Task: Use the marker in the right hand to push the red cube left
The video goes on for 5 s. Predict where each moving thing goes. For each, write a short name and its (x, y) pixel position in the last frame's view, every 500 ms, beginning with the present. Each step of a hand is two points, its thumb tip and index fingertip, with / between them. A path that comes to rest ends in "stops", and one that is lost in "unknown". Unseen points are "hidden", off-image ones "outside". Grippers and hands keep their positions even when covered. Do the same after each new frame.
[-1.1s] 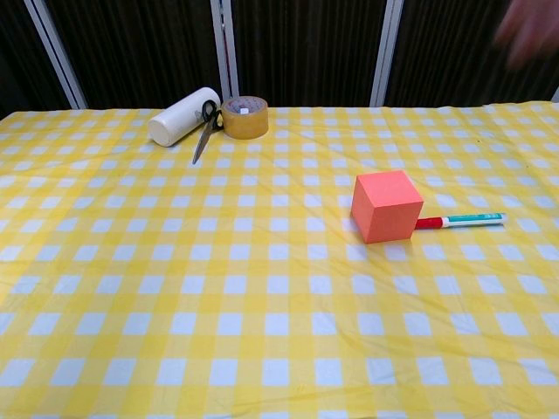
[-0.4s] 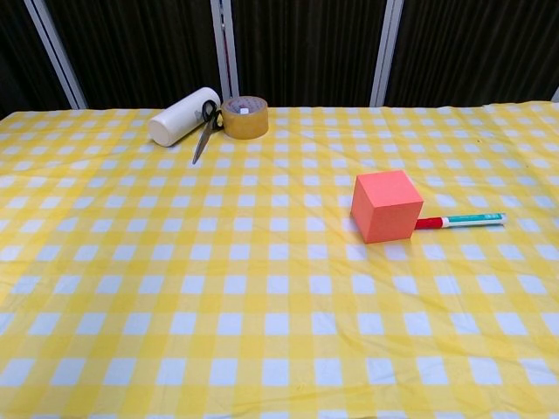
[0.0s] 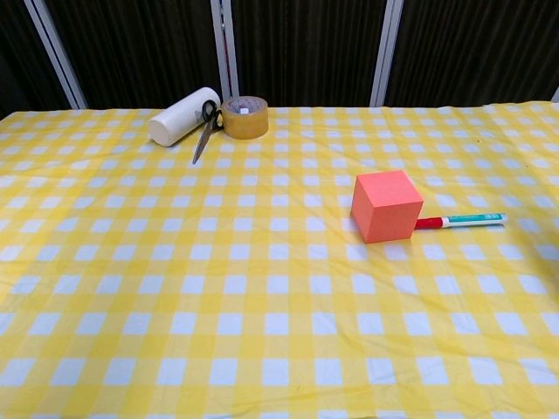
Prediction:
red cube: (386, 206) (386, 206) (386, 206) (386, 206) (382, 205) (376, 205) (375, 205) (372, 205) (359, 208) (338, 212) (334, 213)
teal and white marker with red cap: (459, 221) (459, 221) (459, 221) (456, 220) (447, 215) (454, 195) (478, 178) (467, 187) (429, 196) (419, 204) (422, 205)
right robot hand: outside (505, 221)/(488, 182) (489, 216)/(475, 182) (472, 222)/(463, 198) (456, 223)/(458, 210) (465, 203)/(467, 190) (490, 185)/(492, 174) (479, 194)/(481, 183) (440, 203)/(442, 191) (432, 210)/(434, 199) (434, 212)/(437, 201)

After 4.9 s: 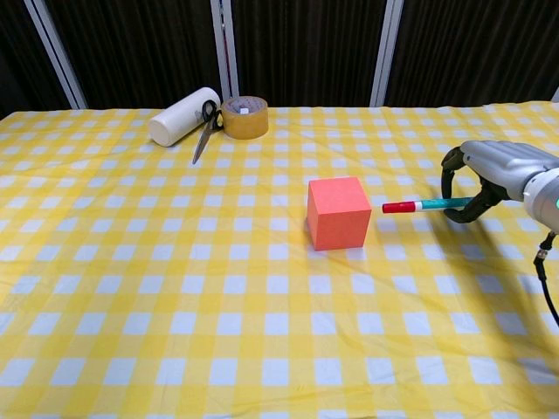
red cube: (338, 212) (322, 215) (301, 218) (301, 218) (299, 218) (265, 220) (245, 219) (220, 218) (208, 217) stops
teal and white marker with red cap: (431, 204) (395, 207) (385, 215) (410, 213) (382, 218) (341, 224) (321, 224) (292, 226) (281, 220) (353, 186) (492, 191)
right robot hand: (445, 211)/(447, 200) (406, 215)/(409, 203) (397, 224)/(399, 211) (424, 222)/(426, 209) (395, 227)/(399, 214) (355, 233)/(358, 220) (335, 232)/(338, 220) (307, 235)/(309, 222) (297, 229)/(299, 216) (367, 193)/(369, 181) (507, 199)/(509, 187)

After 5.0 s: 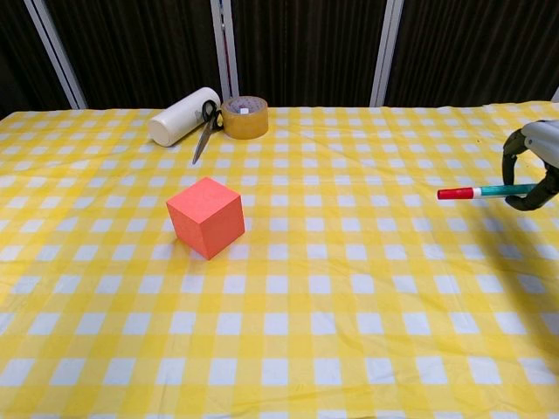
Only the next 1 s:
teal and white marker with red cap: (492, 191) (503, 210) (490, 224)
right robot hand: (507, 199)/(509, 187) (520, 209)/(513, 200) (550, 193)/(528, 162)

